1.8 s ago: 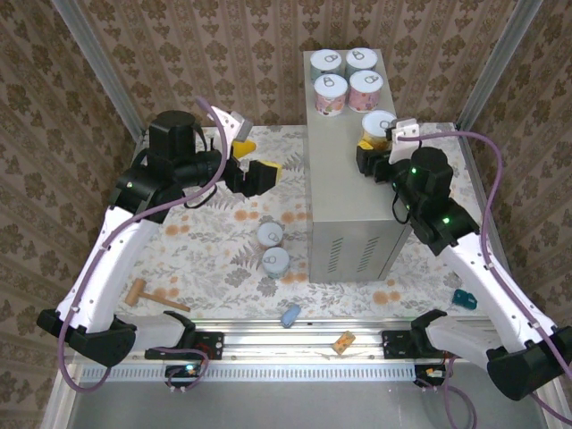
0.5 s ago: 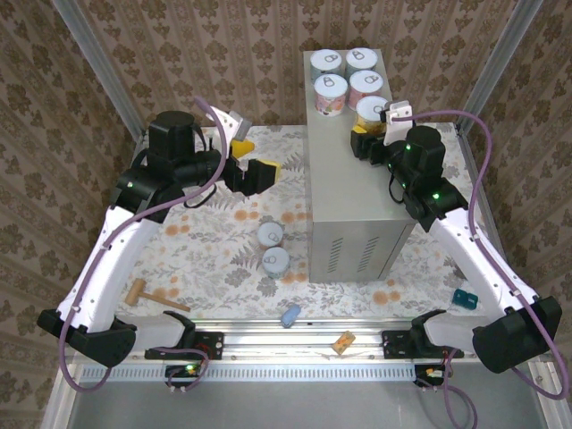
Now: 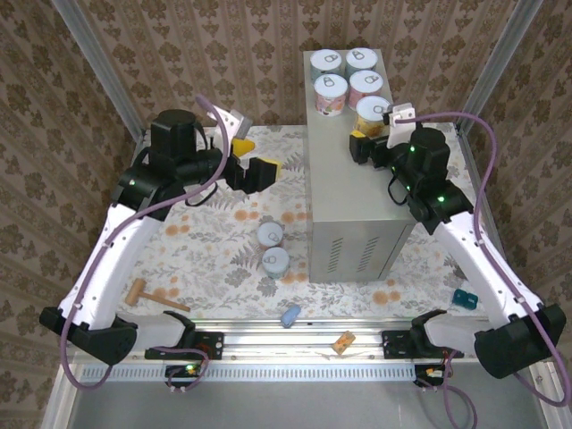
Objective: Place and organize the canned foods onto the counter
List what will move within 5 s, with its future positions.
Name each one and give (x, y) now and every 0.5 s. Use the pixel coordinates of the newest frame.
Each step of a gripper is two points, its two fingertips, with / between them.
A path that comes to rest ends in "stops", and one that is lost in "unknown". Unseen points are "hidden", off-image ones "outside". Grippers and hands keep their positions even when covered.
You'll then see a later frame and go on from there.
robot's left gripper: (255, 146)/(279, 166) (258, 112)/(287, 125) (267, 81)/(296, 90) (262, 77)/(290, 81) (267, 70)/(293, 72) (273, 71)/(297, 70) (277, 68)/(299, 67) (284, 72)/(305, 70) stops
robot's right gripper: (357, 131)/(394, 121) (391, 153)/(433, 146) (401, 189)/(442, 179) (398, 195)/(438, 183) (396, 197)/(435, 185) (395, 198)/(434, 185) stops

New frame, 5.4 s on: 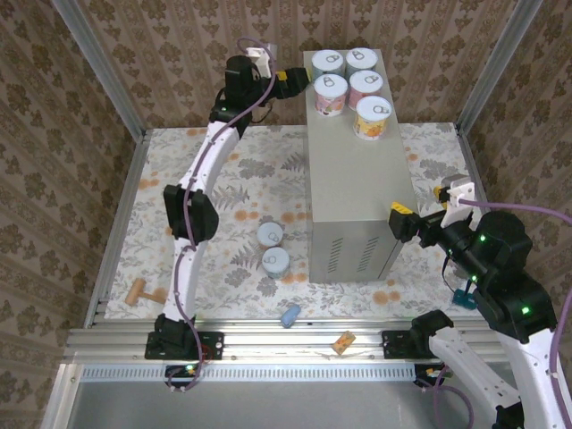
orange-label can: (270, 236) (270, 236) (270, 236) (270, 236) (270, 236) (270, 236) (265, 236) (262, 203) (280, 174) (314, 164) (335, 164)
robot's left gripper: (287, 74)/(308, 72) (252, 87)/(277, 87) (237, 179)/(267, 183) (248, 228)/(277, 235) (252, 228)/(283, 234) (256, 232)/(284, 237) (250, 233)/(273, 236) (250, 199)/(273, 206) (264, 163)/(284, 179) (304, 152)/(321, 172) (324, 149)/(341, 173)
robot's right gripper: (394, 202)/(433, 189) (387, 194)/(424, 177) (354, 200)/(384, 175) (301, 232)/(324, 197) (302, 238)/(326, 202) (307, 237)/(333, 202) (309, 237)/(335, 202) (321, 231)/(349, 196) (363, 214)/(402, 188) (388, 214)/(430, 191) (392, 217)/(434, 194)

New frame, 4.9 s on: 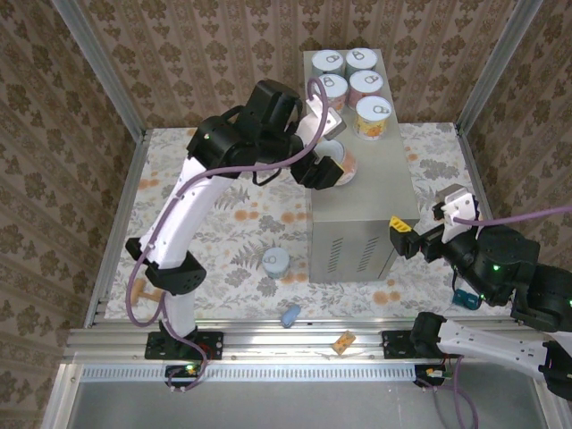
orange-label can: (335, 164) (334, 167) (333, 167) (332, 163) (330, 158) (328, 152) (329, 143) (333, 130) (335, 123) stops
robot's left gripper: (324, 149)/(340, 173) (329, 150)/(344, 173) (331, 146)/(349, 174) (322, 150)/(343, 180) (320, 155)/(342, 182) (320, 156)/(338, 177) (318, 129)/(335, 147) (324, 119)/(340, 136) (327, 118)/(343, 134) (324, 119)/(343, 139) (300, 129)/(325, 154)
robot's right gripper: (393, 216)/(435, 194) (380, 221)/(419, 196) (368, 216)/(407, 189) (368, 216)/(407, 189) (367, 217)/(405, 190) (365, 217)/(404, 189) (363, 215)/(402, 188) (366, 213)/(406, 186) stops

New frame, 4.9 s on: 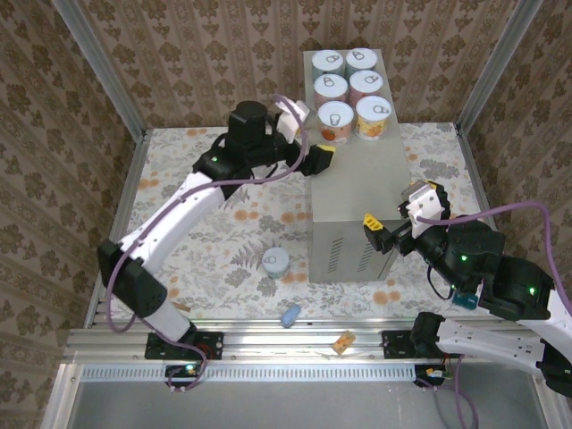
light blue can with brown picture: (275, 263) (275, 263) (275, 263) (275, 263) (275, 263) (275, 263) (276, 263) (276, 262) (268, 238) (263, 204) (268, 188)
robot's left gripper: (310, 126)/(334, 150) (257, 150)/(286, 172) (239, 208)/(269, 220) (234, 242)/(265, 250) (235, 255)/(266, 259) (249, 263)/(279, 271) (261, 260)/(288, 270) (268, 255)/(288, 265) (262, 233)/(282, 244) (249, 194)/(269, 207) (258, 175)/(273, 193)
robot's right gripper: (367, 213)/(407, 186) (370, 211)/(410, 184) (351, 221)/(385, 188) (331, 226)/(362, 191) (311, 243)/(335, 203) (313, 250)/(335, 210) (317, 249)/(340, 209) (317, 248)/(341, 209) (321, 251)/(344, 210) (333, 246)/(359, 206) (350, 232)/(382, 196)

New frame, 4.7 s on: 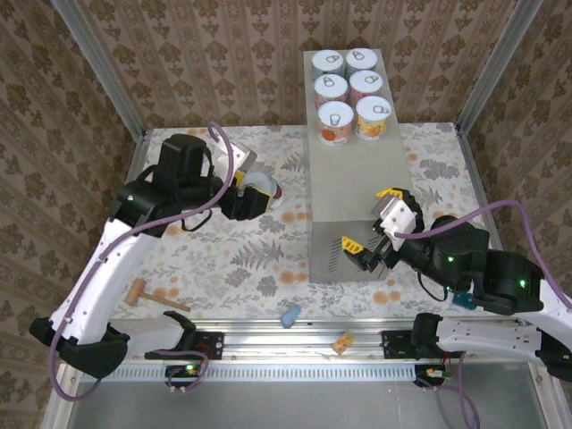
light blue can with brown picture: (263, 191) (271, 185) (283, 194) (297, 206) (305, 213) (307, 211) (308, 209) (309, 207) (310, 205) stops
robot's left gripper: (251, 183)/(269, 198) (262, 171)/(274, 191) (270, 180)/(276, 203) (291, 191)/(293, 216) (300, 200)/(299, 227) (298, 201)/(299, 229) (302, 193)/(307, 219) (302, 192)/(307, 218) (304, 189)/(309, 215) stops
robot's right gripper: (344, 236)/(374, 198) (352, 234)/(384, 198) (336, 243)/(363, 203) (323, 231)/(351, 190) (313, 236)/(338, 193) (306, 243)/(328, 199) (303, 245)/(323, 200) (303, 243)/(324, 197) (300, 236)/(324, 191) (300, 224)/(327, 183) (299, 221)/(320, 188)

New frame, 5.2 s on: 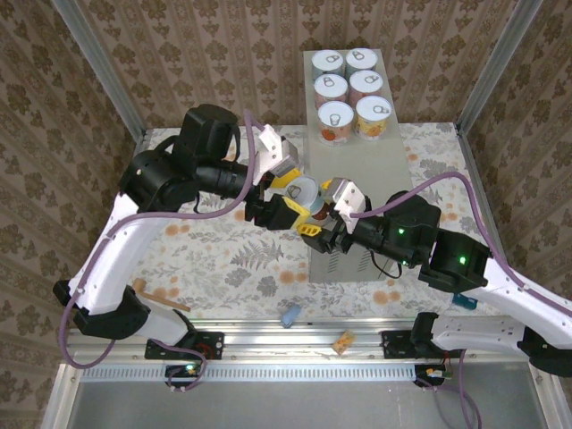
light blue can with brown picture: (307, 200) (325, 198) (338, 194) (341, 190) (340, 185) (340, 177) (344, 169) (343, 165) (341, 162) (340, 158) (340, 153)
robot's left gripper: (304, 187)/(307, 215) (307, 184)/(310, 224) (331, 180)/(332, 218) (350, 175)/(350, 205) (347, 167)/(354, 193) (338, 160)/(354, 184) (343, 147)/(362, 171) (334, 148)/(359, 177) (333, 152)/(354, 174) (329, 147)/(350, 167) (330, 143)/(352, 164)
robot's right gripper: (300, 219)/(319, 190) (311, 219)/(331, 191) (326, 212)/(349, 188) (327, 209)/(350, 186) (331, 206)/(366, 179) (388, 205)/(430, 186) (390, 206)/(432, 188) (388, 206)/(430, 187) (383, 206)/(425, 187) stops

